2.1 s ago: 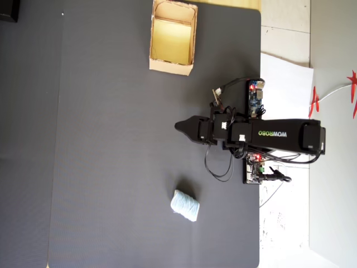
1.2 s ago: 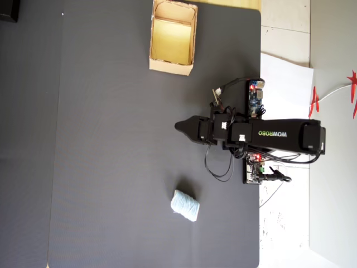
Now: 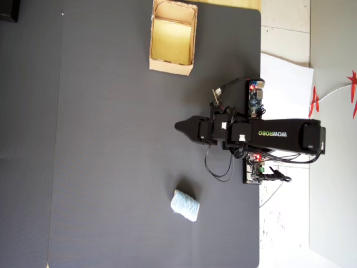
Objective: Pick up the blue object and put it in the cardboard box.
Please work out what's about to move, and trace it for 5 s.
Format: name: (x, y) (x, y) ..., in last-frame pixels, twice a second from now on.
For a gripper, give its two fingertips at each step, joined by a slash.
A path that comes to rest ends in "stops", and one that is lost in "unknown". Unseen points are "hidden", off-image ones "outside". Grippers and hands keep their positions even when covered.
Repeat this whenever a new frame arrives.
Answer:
light blue yarn spool: (185, 205) (185, 205) (185, 205) (185, 205) (185, 205) (185, 205) (185, 205) (185, 205) (185, 206) (184, 206) (181, 197)
black robot gripper: (175, 126)/(178, 127) (175, 126)/(178, 127) (175, 126)/(178, 127) (176, 155)/(179, 154) (183, 181)/(185, 179) (186, 192)/(188, 189) (181, 201)/(184, 196) (181, 213)/(186, 200) (180, 222)/(188, 200) (178, 221)/(188, 201) (175, 208)/(184, 194)

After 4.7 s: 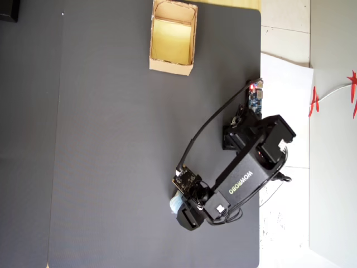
light blue yarn spool: (184, 207) (180, 190) (175, 174) (172, 131) (169, 89) (168, 64) (169, 51) (170, 39) (171, 41) (172, 46) (172, 46)
black robot gripper: (178, 219)/(187, 202) (173, 200)/(181, 188) (168, 180)/(175, 174) (165, 131)/(172, 134) (162, 83)/(170, 94) (164, 53)/(170, 71) (168, 37)/(172, 59) (173, 20)/(174, 48) (160, 46)/(165, 67) (149, 85)/(156, 96) (159, 127)/(163, 128)

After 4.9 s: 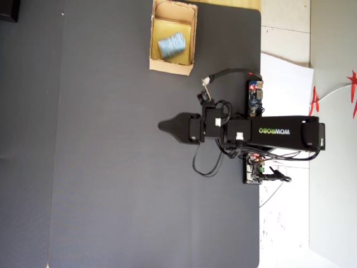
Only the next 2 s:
black robot gripper: (158, 126)/(162, 127) (166, 131)/(169, 131) (171, 134)/(174, 134) (172, 134)/(176, 134) (174, 134)/(177, 134)

